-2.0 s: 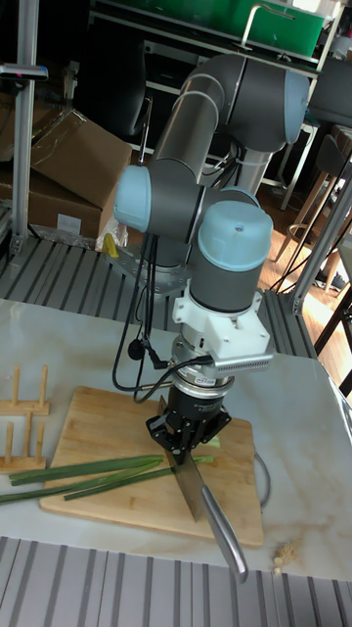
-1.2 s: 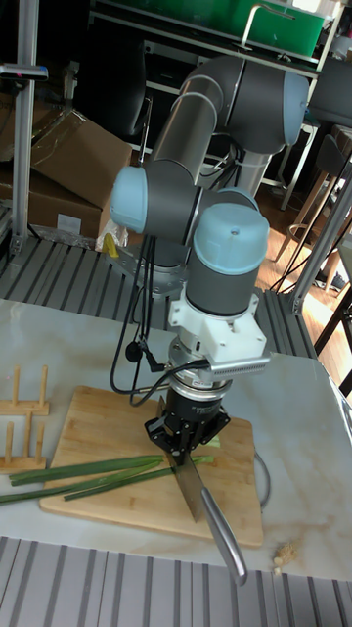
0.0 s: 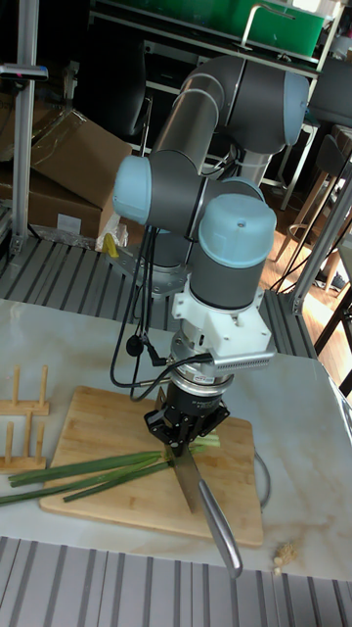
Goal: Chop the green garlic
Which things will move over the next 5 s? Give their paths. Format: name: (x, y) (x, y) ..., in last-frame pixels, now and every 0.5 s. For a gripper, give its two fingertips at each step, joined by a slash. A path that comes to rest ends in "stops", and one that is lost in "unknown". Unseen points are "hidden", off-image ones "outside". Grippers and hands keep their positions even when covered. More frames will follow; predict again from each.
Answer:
steel cleaver: (193, 480) (196, 484) (200, 488) (201, 493) (201, 499) (202, 497) (204, 495) (205, 494) (201, 496) (204, 499) (208, 501)
thin green garlic stalk: (135, 475) (138, 475) (140, 476) (140, 479) (138, 483) (139, 482) (141, 482) (142, 482) (140, 482) (142, 483) (144, 485)
black two-finger gripper: (175, 455)/(180, 454) (178, 459)/(183, 458) (181, 463)/(186, 462) (182, 468)/(186, 467) (181, 473)/(186, 472) (183, 471)/(188, 470) (185, 470)/(189, 469) (186, 468)/(191, 467) (183, 470)/(188, 469) (185, 473)/(189, 472) (188, 476)/(192, 475)

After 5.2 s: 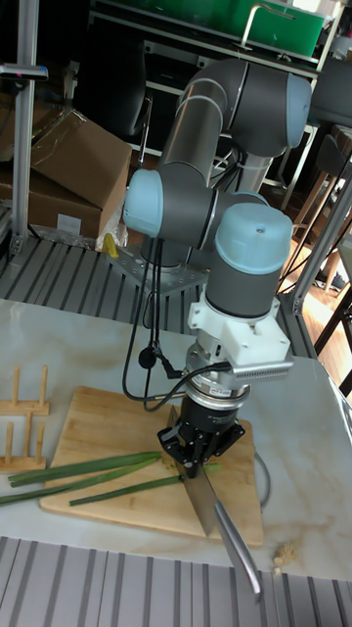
steel cleaver: (210, 502) (212, 507) (215, 511) (213, 508) (210, 502) (211, 503) (206, 493) (206, 495) (203, 496) (197, 497) (192, 497)
thin green garlic stalk: (145, 485) (148, 488) (151, 490) (149, 488) (146, 484) (146, 485) (140, 483) (141, 482) (143, 482) (142, 481) (140, 481)
black two-finger gripper: (189, 477)/(194, 476) (192, 481)/(196, 480) (194, 485)/(199, 484) (193, 482)/(197, 480) (190, 476)/(194, 475) (189, 477)/(194, 476) (183, 469)/(187, 467) (184, 470)/(188, 469) (184, 471)/(188, 470) (182, 471)/(187, 471) (179, 471)/(184, 471)

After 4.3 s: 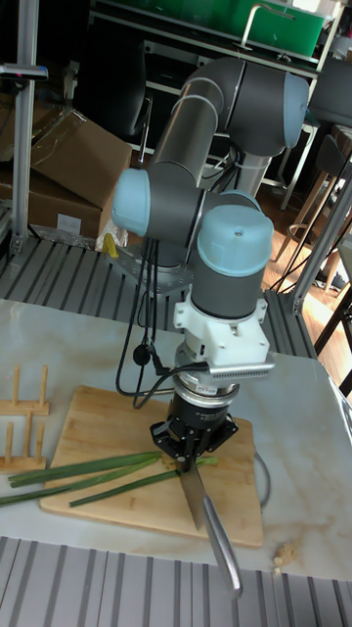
steel cleaver: (200, 498) (194, 497) (192, 497) (198, 496) (201, 494) (201, 492) (202, 491) (203, 491) (203, 492) (203, 494) (201, 494)

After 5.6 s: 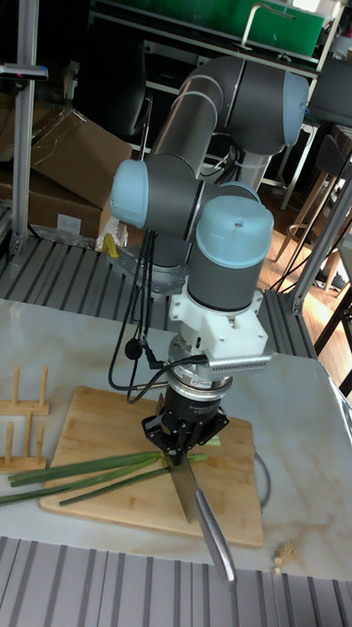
steel cleaver: (190, 489) (186, 487) (183, 485) (179, 483) (187, 479) (195, 475) (202, 472) (199, 472) (196, 473) (203, 481) (202, 485)
thin green garlic stalk: (134, 479) (131, 478) (129, 477) (127, 475) (126, 476) (126, 476) (125, 476) (125, 476) (125, 476) (127, 476) (128, 476)
black two-finger gripper: (173, 464)/(178, 463) (171, 461)/(175, 460) (168, 458)/(173, 457) (166, 455)/(171, 454) (173, 451)/(177, 450) (179, 447)/(183, 446) (185, 443)/(190, 442) (184, 444)/(188, 443) (182, 444)/(187, 444) (189, 452)/(194, 452) (188, 456)/(192, 455)

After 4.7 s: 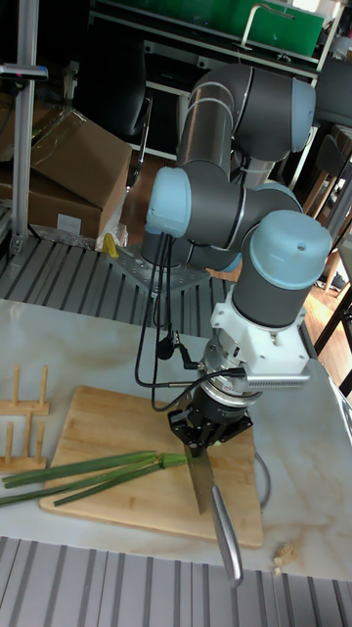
steel cleaver: (206, 485) (199, 484) (192, 482) (185, 481) (187, 482) (189, 483) (192, 484) (197, 487) (202, 490) (205, 494) (206, 498)
black two-finger gripper: (193, 456)/(197, 456) (184, 456)/(189, 455) (176, 455)/(180, 455) (167, 455)/(172, 454) (168, 456)/(172, 455) (169, 457)/(173, 456) (171, 459)/(175, 458) (175, 463)/(179, 461) (179, 466)/(183, 465) (181, 470)/(185, 468) (181, 474)/(185, 472)

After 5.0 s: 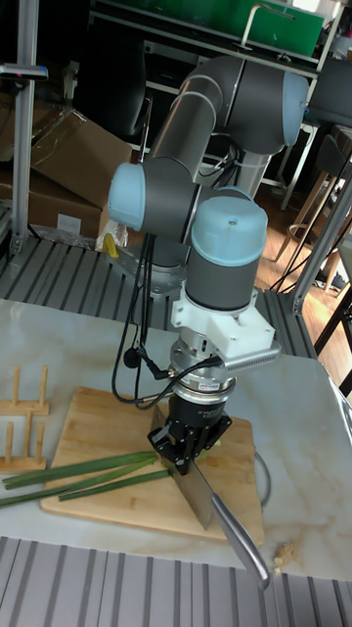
steel cleaver: (206, 498) (203, 496) (201, 494) (198, 487) (196, 480) (196, 483) (197, 486) (196, 487) (195, 488) (192, 483) (189, 478)
thin green garlic stalk: (134, 480) (132, 479) (130, 479) (131, 475) (132, 472) (133, 472) (133, 472) (131, 473) stops
black two-finger gripper: (181, 474)/(185, 472) (179, 473)/(183, 471) (177, 472)/(181, 470) (175, 464)/(180, 463) (174, 457)/(178, 456) (175, 460)/(179, 459) (176, 463)/(180, 461) (174, 464)/(179, 463) (173, 466)/(178, 464) (170, 461)/(175, 460) (168, 457)/(172, 456)

